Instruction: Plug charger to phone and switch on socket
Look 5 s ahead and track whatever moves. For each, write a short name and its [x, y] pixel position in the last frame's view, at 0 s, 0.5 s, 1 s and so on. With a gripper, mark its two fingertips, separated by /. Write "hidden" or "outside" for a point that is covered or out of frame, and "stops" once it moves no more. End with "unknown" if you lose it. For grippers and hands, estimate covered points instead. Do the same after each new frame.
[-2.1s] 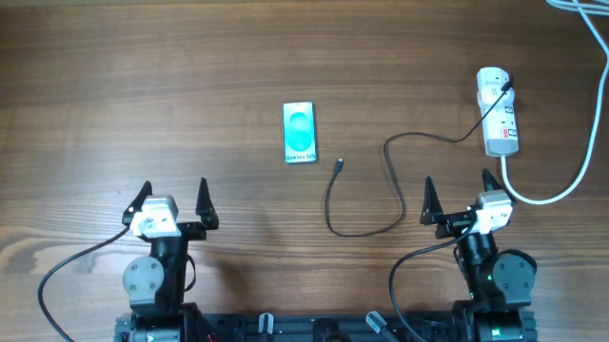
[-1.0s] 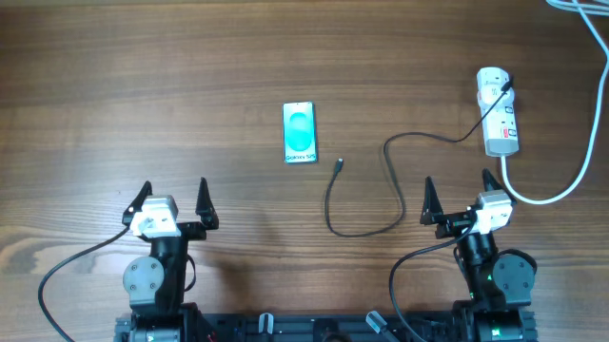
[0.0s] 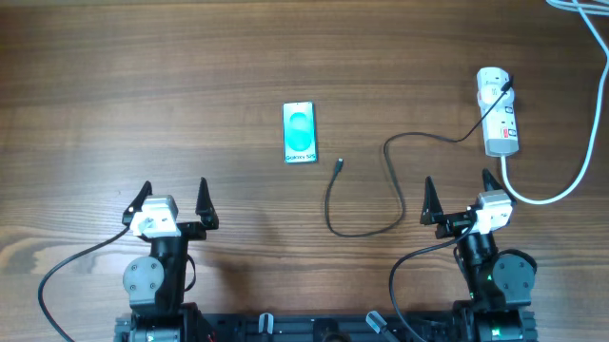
robot's left gripper: [150, 183]/[202, 180] [194, 180]/[238, 192] [190, 169]/[233, 202] [216, 122]/[249, 129] [262, 153]/[305, 150] [271, 107]/[319, 106] [277, 123]/[321, 115] [279, 126]/[322, 123] [281, 129]/[322, 127] [281, 131]/[322, 129] [286, 131]/[317, 130]

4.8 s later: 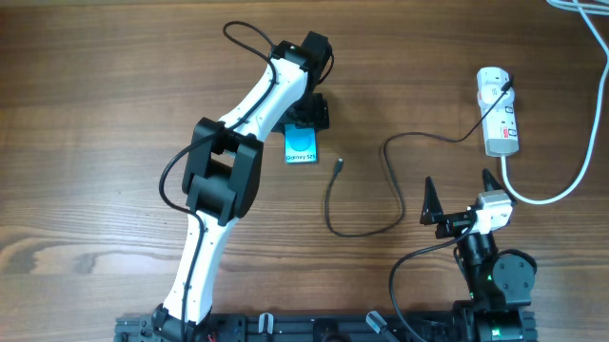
blue Galaxy phone: [301, 132] [298, 135] [318, 123] [344, 108] [333, 82] [329, 76] stops
robot's left gripper: [285, 131]/[318, 129] [285, 132]/[316, 131] [285, 121]/[318, 116] [341, 119]/[363, 96] [328, 88]/[334, 53] [327, 88]/[333, 51] stops
robot's right gripper: [429, 178]/[482, 170] [429, 178]/[482, 170] [429, 178]/[482, 170] [429, 178]/[482, 170] [429, 178]/[482, 170] [411, 186]/[440, 178] [433, 199]/[436, 175] [442, 168]/[475, 155] [392, 160]/[442, 153] [294, 107]/[358, 103] [320, 84]/[362, 87]

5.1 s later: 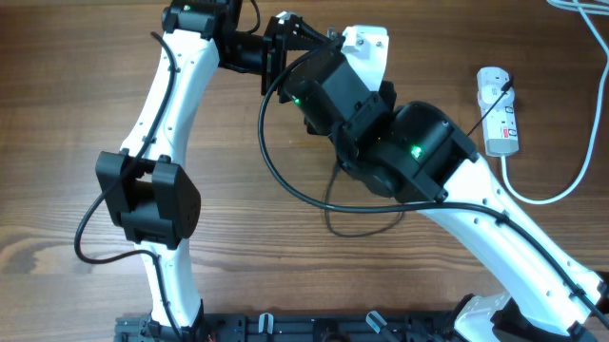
blue Galaxy phone: [330, 74] [330, 74] hidden hidden hidden hidden hidden hidden hidden [341, 89] [347, 80]
robot's left gripper: [328, 84]/[333, 47] [328, 84]/[333, 47] [328, 84]/[333, 47] [328, 83]/[334, 45] [328, 86]/[333, 47] [327, 86]/[332, 47] [327, 91]/[333, 38] [327, 84]/[335, 35] [322, 71]/[337, 28] [321, 73]/[335, 32] [331, 63]/[334, 36]
robot's right gripper: [322, 84]/[361, 87] [322, 85]/[355, 86] [314, 85]/[342, 85] [320, 84]/[342, 84] [324, 84]/[337, 84] [331, 83]/[332, 83] [328, 87]/[330, 87] [325, 88]/[327, 89] [321, 93]/[322, 93] [346, 81]/[347, 83] [342, 74]/[342, 76]

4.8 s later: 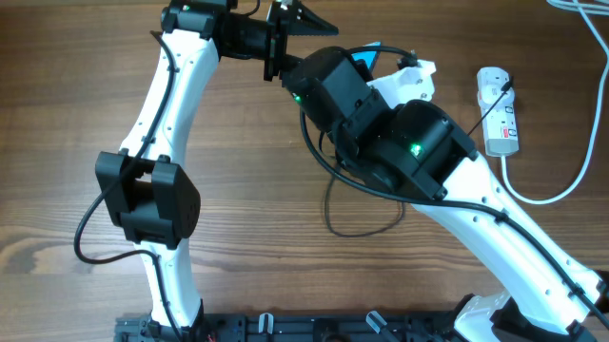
blue Galaxy phone: [348, 84] [344, 74] [336, 72] [331, 69] [332, 67] [303, 78] [246, 99] [232, 106] [226, 109] stops
robot's left gripper: [329, 68]/[335, 32] [331, 63]/[334, 37] [331, 63]/[333, 42] [331, 59]/[333, 46] [331, 53]/[331, 52] [309, 56]/[309, 55] [237, 96]/[238, 96] [219, 101]/[219, 100] stops
robot's right gripper: [347, 79]/[348, 80] [332, 63]/[333, 65] [331, 65]/[331, 66] [330, 64]/[330, 66] [326, 51]/[332, 82] [335, 52]/[387, 86] [340, 116]/[390, 129] [333, 159]/[348, 162] [333, 180]/[343, 182] [333, 174]/[342, 176] [334, 172]/[342, 174]

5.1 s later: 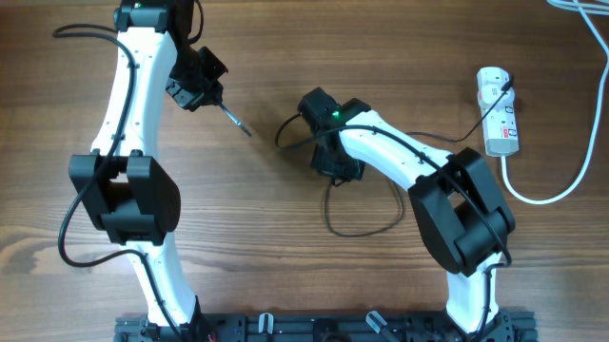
blue Galaxy phone: [226, 109] [226, 109] [226, 109] [226, 109] [226, 109] [227, 109] [273, 76] [301, 81] [314, 82] stops
robot's left gripper: [218, 102]/[218, 102] [218, 102]/[218, 102] [218, 102]/[218, 102] [218, 102]/[218, 102] [218, 103]/[218, 102] [223, 100]/[223, 100] [271, 68]/[271, 68] [310, 77]/[310, 77] [316, 73]/[316, 72] [312, 70]/[312, 70] [311, 71]/[311, 71]
robot's right gripper: [334, 172]/[342, 174] [333, 173]/[341, 175] [332, 173]/[338, 175] [332, 176]/[337, 178] [332, 176]/[337, 177] [334, 175]/[335, 176] [305, 169]/[305, 169] [301, 171]/[301, 171] [304, 158]/[304, 158] [306, 156]/[307, 156] [305, 150]/[306, 150]

